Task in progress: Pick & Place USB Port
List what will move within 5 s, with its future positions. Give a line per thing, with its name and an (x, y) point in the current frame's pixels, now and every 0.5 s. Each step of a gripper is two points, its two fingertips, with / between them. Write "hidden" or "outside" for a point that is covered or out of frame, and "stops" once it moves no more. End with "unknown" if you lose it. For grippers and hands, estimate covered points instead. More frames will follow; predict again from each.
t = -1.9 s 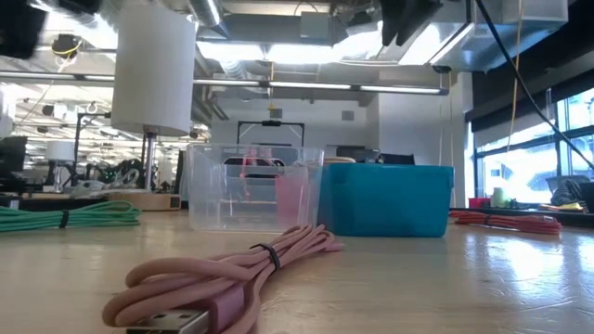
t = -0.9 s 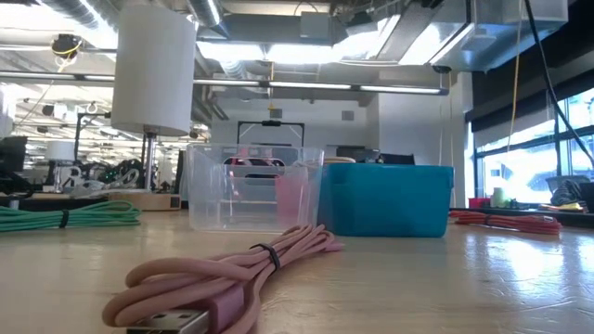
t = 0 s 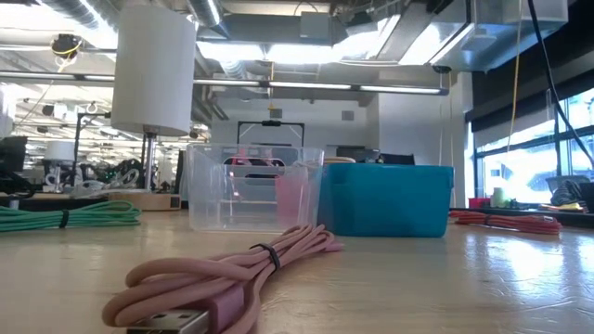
robot's right gripper: (428, 14)/(435, 15) (431, 26)/(436, 26) (431, 26)/(437, 26) (431, 26)/(437, 27) (404, 8)/(410, 15) outside outside outside outside outside outside

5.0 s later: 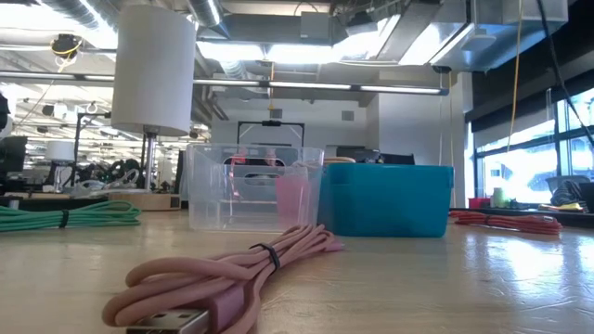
robot's left gripper: outside outside outside outside outside outside outside outside (144, 61)/(147, 51) (70, 118)/(76, 109) (80, 149)/(89, 140)
robot's right gripper: outside (380, 53)/(382, 55) (367, 105)/(369, 107) (349, 166)/(352, 167) (363, 208)/(365, 208) (370, 211)/(373, 212) (354, 191)/(376, 200) (395, 65)/(413, 74) (447, 62)/(464, 65) (443, 61)/(455, 61) (442, 62)/(450, 60)

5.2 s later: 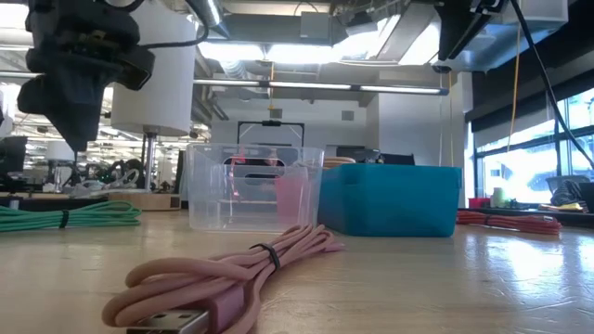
green coiled cable: (67, 216) (68, 216) (69, 192) (129, 106) (228, 60) (256, 134) (251, 170) (258, 196) (262, 205) (265, 210) (265, 210)
robot's left gripper: (82, 150)/(90, 141) (62, 191)/(65, 187) (41, 234)/(42, 236) (164, 94)/(164, 93) (241, 64)/(242, 63) (274, 132)/(275, 131) (262, 172)/(263, 171) (256, 176)/(261, 173) (265, 166)/(281, 150) (304, 1)/outside outside
robot's right gripper: (441, 61)/(449, 60) (441, 61)/(449, 60) (441, 61)/(449, 60) (439, 61)/(447, 60) (428, 58)/(438, 59) (418, 54)/(428, 57) (415, 53)/(426, 56) (414, 52)/(425, 56) (414, 52)/(425, 56) (414, 52)/(425, 56) (400, 44)/(408, 49)

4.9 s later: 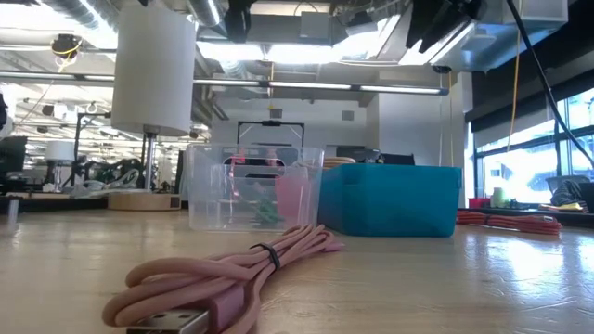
pink coiled USB cable: (223, 281) (223, 281) (223, 281) (223, 281) (223, 281) (223, 281) (223, 281) (223, 281) (219, 273) (202, 230) (211, 200)
robot's left gripper: outside outside (289, 8)/outside (276, 16)/outside outside (292, 14)/outside (239, 90)/(262, 70) (250, 139)/(279, 117) (243, 270)/(276, 256) (265, 286)/(269, 285) (323, 15)/(323, 15)
robot's right gripper: (409, 50)/(419, 54) outside outside outside stops

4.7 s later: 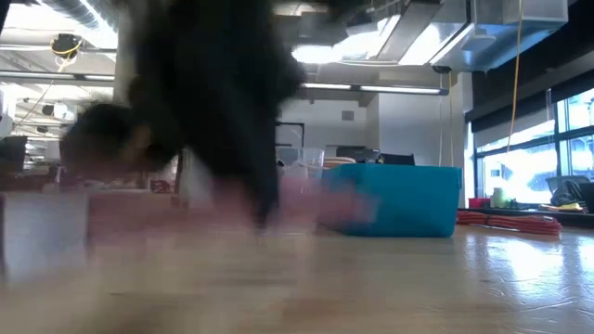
green coiled cable: hidden hidden hidden (265, 210) (270, 210) (286, 212) stops
pink coiled USB cable: (195, 213) (221, 191) (247, 168) (256, 167) (246, 196) (262, 210) stops
teal plastic bin: (389, 200) (389, 200) (389, 200) (389, 200) (391, 200) (401, 201) stops
clear plastic bin: (255, 187) (255, 187) (255, 187) (255, 187) (258, 187) (271, 189) stops
robot's left gripper: (258, 231)/(259, 230) (300, 57)/(300, 57) (274, 137)/(274, 137) (259, 165)/(259, 165) (248, 192)/(249, 192) (277, 179)/(295, 165) outside outside outside outside outside
robot's right gripper: outside outside outside outside outside outside outside outside outside outside (481, 13)/(482, 21)

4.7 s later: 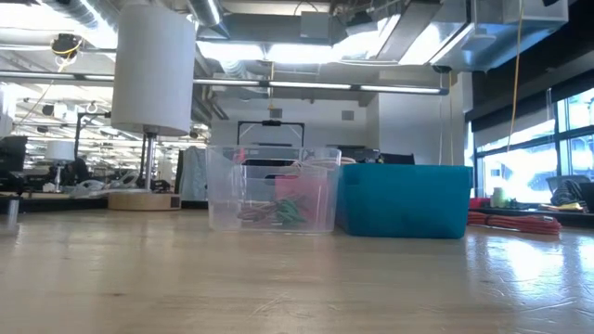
red coiled cable: (506, 222) (506, 222) (506, 222) (506, 222) (507, 221) (510, 219) hidden hidden hidden hidden (288, 48)
robot's left gripper: outside outside (152, 37)/(151, 25) (181, 50)/(184, 35) (190, 36)/(193, 19) (194, 28)/(198, 11) (200, 18)/outside outside outside outside outside
robot's right gripper: outside (492, 47)/(494, 53) (506, 81)/(515, 85) (491, 156)/(510, 158) (483, 221)/(503, 223) (499, 220)/(501, 220) (418, 38)/(419, 39) outside outside outside outside/(387, 1)

